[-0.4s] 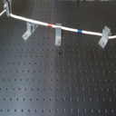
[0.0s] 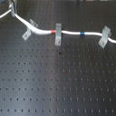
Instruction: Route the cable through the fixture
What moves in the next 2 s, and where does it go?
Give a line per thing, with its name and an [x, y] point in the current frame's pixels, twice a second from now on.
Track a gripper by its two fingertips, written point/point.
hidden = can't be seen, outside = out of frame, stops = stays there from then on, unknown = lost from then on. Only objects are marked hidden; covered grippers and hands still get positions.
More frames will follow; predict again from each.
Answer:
white cable with colored bands: [54, 32] [49, 40] [46, 46] [46, 43] [47, 38]
robot gripper: [14, 17]/[16, 16] [22, 17]/[24, 16] [29, 12]/[31, 11] [28, 10]/[31, 9] [25, 12]/[27, 11]

